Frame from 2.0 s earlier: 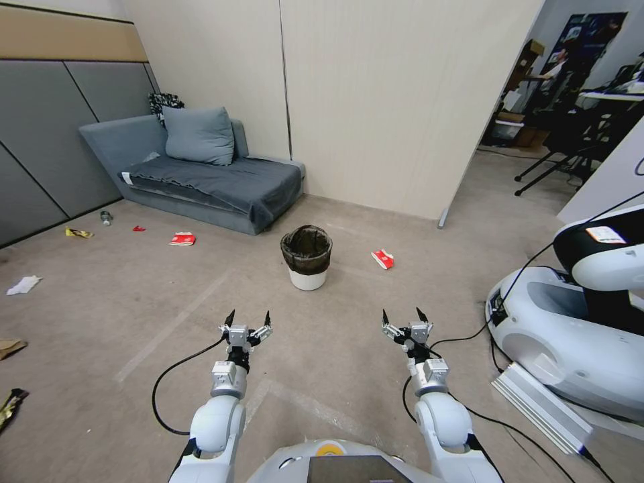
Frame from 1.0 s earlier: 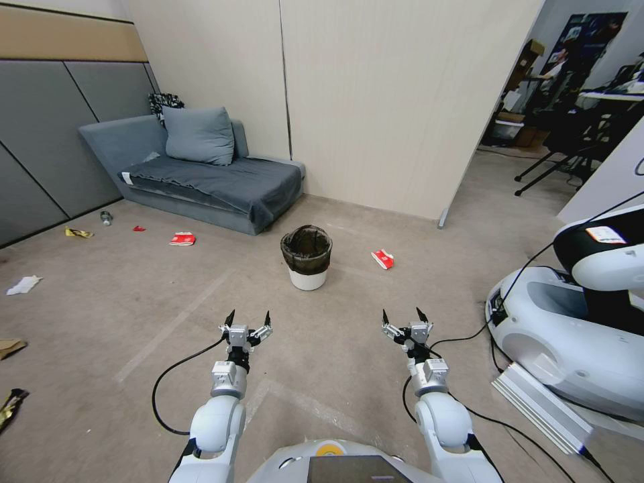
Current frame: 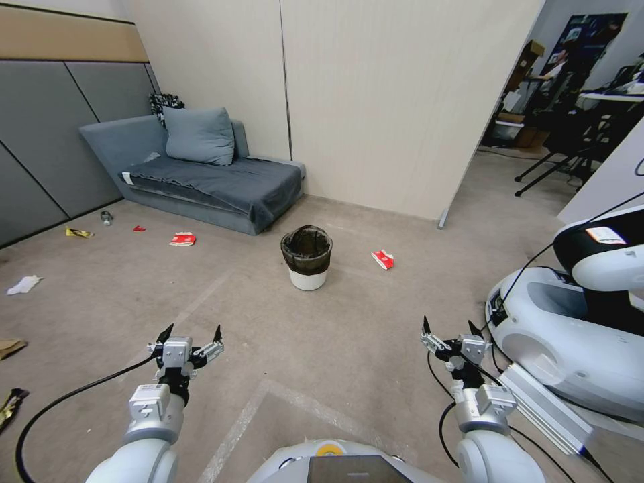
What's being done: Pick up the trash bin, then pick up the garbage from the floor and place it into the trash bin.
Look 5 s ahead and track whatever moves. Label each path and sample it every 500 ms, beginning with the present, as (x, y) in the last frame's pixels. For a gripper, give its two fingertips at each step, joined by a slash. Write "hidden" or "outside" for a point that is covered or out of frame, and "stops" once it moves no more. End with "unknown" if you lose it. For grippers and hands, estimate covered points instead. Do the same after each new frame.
white trash bin with black liner: (306, 258) (306, 258) (306, 258) (306, 260) (306, 267) (306, 278) (306, 291) (305, 310) (304, 330) (304, 344) (304, 354)
red and white paper wrapper: (382, 260) (382, 260) (382, 260) (384, 262) (386, 268) (390, 278) (395, 289) (400, 304) (406, 320) (410, 331) (412, 339)
robot's left gripper: (175, 327)/(220, 327) (179, 327)/(223, 327) (181, 326)/(225, 327) (182, 322)/(226, 323) (181, 322)/(225, 323) (180, 322)/(224, 323) (180, 322)/(224, 323) (181, 322)/(225, 323) (181, 322)/(225, 323) (181, 321)/(225, 322) (195, 317)/(236, 320)

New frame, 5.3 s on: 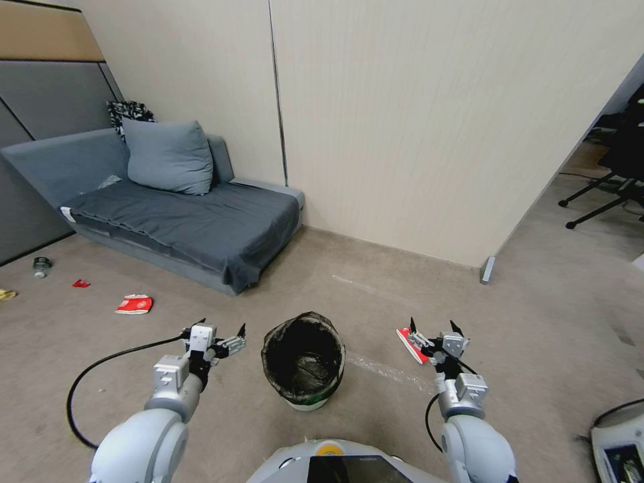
robot's left gripper: (208, 321)/(247, 325) (246, 331)/(281, 338) (262, 337)/(296, 345) (258, 341)/(290, 348) (257, 344)/(288, 350) (259, 344)/(289, 350) (258, 344)/(288, 350) (264, 345)/(281, 349) (272, 346)/(276, 347) (275, 343)/(277, 343) (269, 329)/(269, 329)
robot's right gripper: (448, 323)/(410, 320) (441, 331)/(405, 328) (438, 334)/(403, 331) (437, 336)/(402, 333) (434, 337)/(400, 334) (433, 338)/(399, 336) (432, 339)/(398, 337) (432, 339)/(398, 337) (432, 339)/(398, 337) (432, 335)/(399, 333) (440, 324)/(405, 321)

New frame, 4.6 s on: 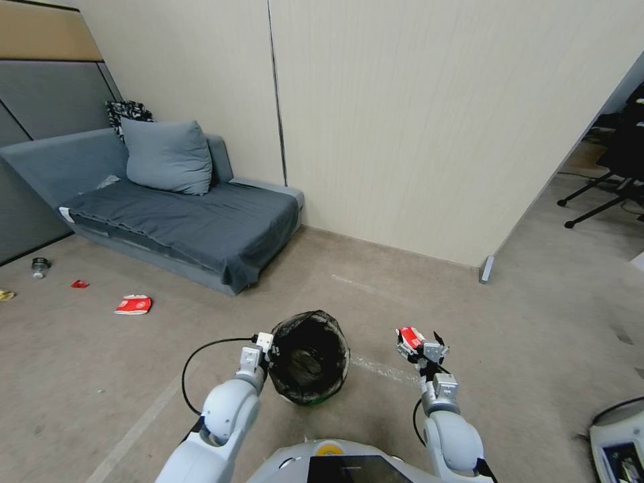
white trash bin with black liner: (308, 357) (300, 351) (277, 344) (271, 341) (268, 339) (268, 338) (267, 338) stops
red and white paper wrapper: (414, 344) (414, 344) (414, 344) (404, 340) (389, 335) (369, 328) (360, 328) (359, 332) (359, 337) (361, 347) (362, 356)
robot's left gripper: (275, 340)/(276, 340) (264, 327)/(264, 327) (241, 322)/(242, 322) (231, 319)/(231, 319) (229, 318)/(230, 318) (229, 318)/(230, 318) (227, 317)/(228, 317) stops
robot's right gripper: (433, 333)/(399, 330) (442, 321)/(406, 319) (445, 319)/(409, 317) (447, 317)/(409, 314) (448, 317)/(410, 314) (448, 317)/(410, 314) (447, 317)/(410, 314) (446, 319)/(409, 316) (446, 320)/(409, 317) (445, 320)/(408, 318) (440, 315)/(405, 315)

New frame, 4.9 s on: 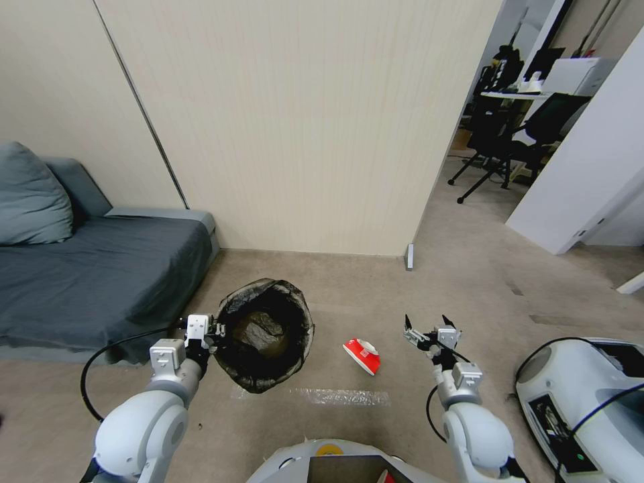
robot's right gripper: (442, 318)/(405, 317) (439, 310)/(405, 312) (409, 325)/(383, 331) (398, 340)/(376, 348) (394, 347)/(373, 356) (384, 344)/(364, 354) (377, 346)/(357, 356) (371, 348)/(351, 358) (371, 347)/(352, 357) (374, 347)/(355, 357) (368, 349)/(355, 355)

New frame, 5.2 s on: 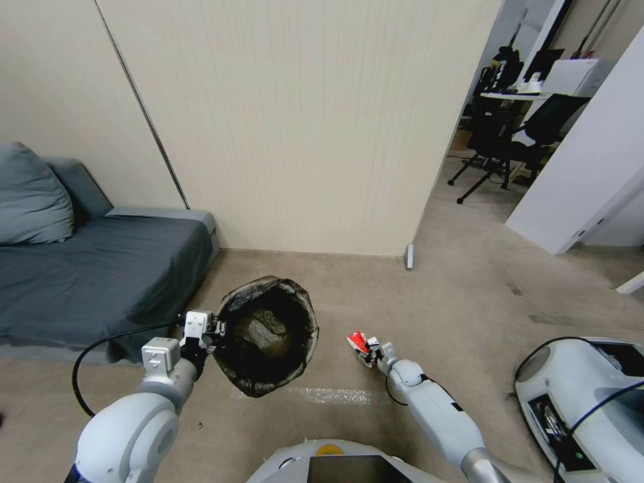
red and white paper wrapper: (362, 349) (362, 348) (373, 315) (363, 286) (328, 275) (289, 274) (268, 296) (268, 316) (272, 328) (274, 335) (271, 339)
robot's right gripper: (367, 349)/(357, 354) (365, 351)/(359, 354) (377, 312)/(371, 315) (364, 281)/(358, 285) (330, 272)/(324, 277) (284, 271)/(277, 277) (264, 299)/(257, 307) (268, 318)/(262, 325) (279, 313)/(260, 333) (283, 311)/(258, 338) (293, 270)/(263, 297)

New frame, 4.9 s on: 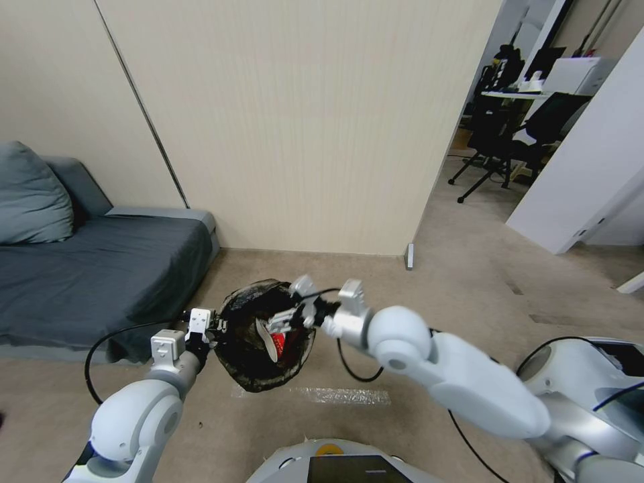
robot's right gripper: (285, 283)/(256, 310) (359, 247)/(329, 267) (417, 275)/(380, 285) (447, 310)/(407, 314) (444, 312)/(404, 316) (438, 314)/(400, 317) stops

